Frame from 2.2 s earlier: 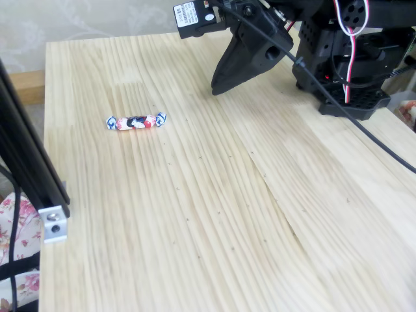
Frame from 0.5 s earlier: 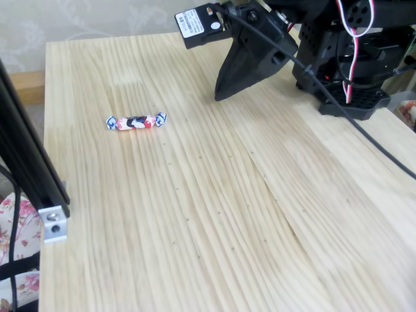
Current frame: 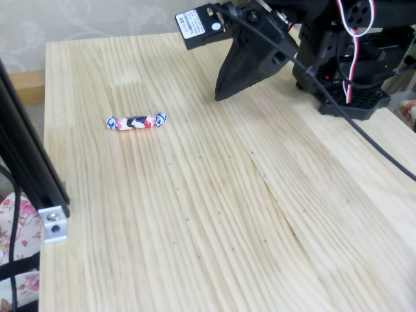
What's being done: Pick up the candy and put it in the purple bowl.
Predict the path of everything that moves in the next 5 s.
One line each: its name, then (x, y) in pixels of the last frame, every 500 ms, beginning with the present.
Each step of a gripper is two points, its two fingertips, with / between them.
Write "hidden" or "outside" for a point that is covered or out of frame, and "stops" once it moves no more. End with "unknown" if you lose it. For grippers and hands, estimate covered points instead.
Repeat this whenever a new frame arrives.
black robot gripper: (217, 100)/(216, 94) (217, 100)/(216, 93) (217, 99)/(215, 93) (213, 94)/(212, 87) (207, 86)/(206, 79) (183, 100)/(180, 87) (159, 113)/(154, 94) (141, 125)/(135, 101) (149, 130)/(143, 103) (149, 131)/(144, 106) (148, 131)/(143, 109)

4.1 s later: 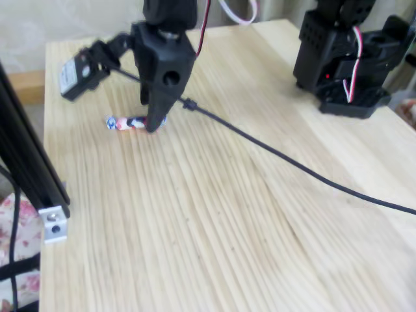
wrapped candy: (136, 122) (135, 122) (133, 121) (132, 121) (160, 91) (187, 61) hidden hidden hidden hidden hidden
black robot gripper: (151, 131)/(144, 104) (149, 131)/(144, 107) (147, 130)/(143, 109) (146, 130)/(142, 112) (172, 105)/(167, 84) (198, 80)/(192, 55) outside outside outside outside outside

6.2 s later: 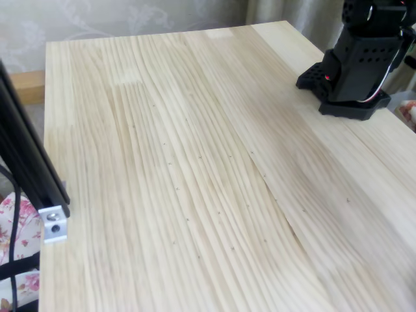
black robot gripper: outside outside (270, 144)/(263, 140) (225, 98)/(221, 92) (192, 65)/(191, 58) (208, 81)/(207, 75) (215, 87)/(214, 82) stops

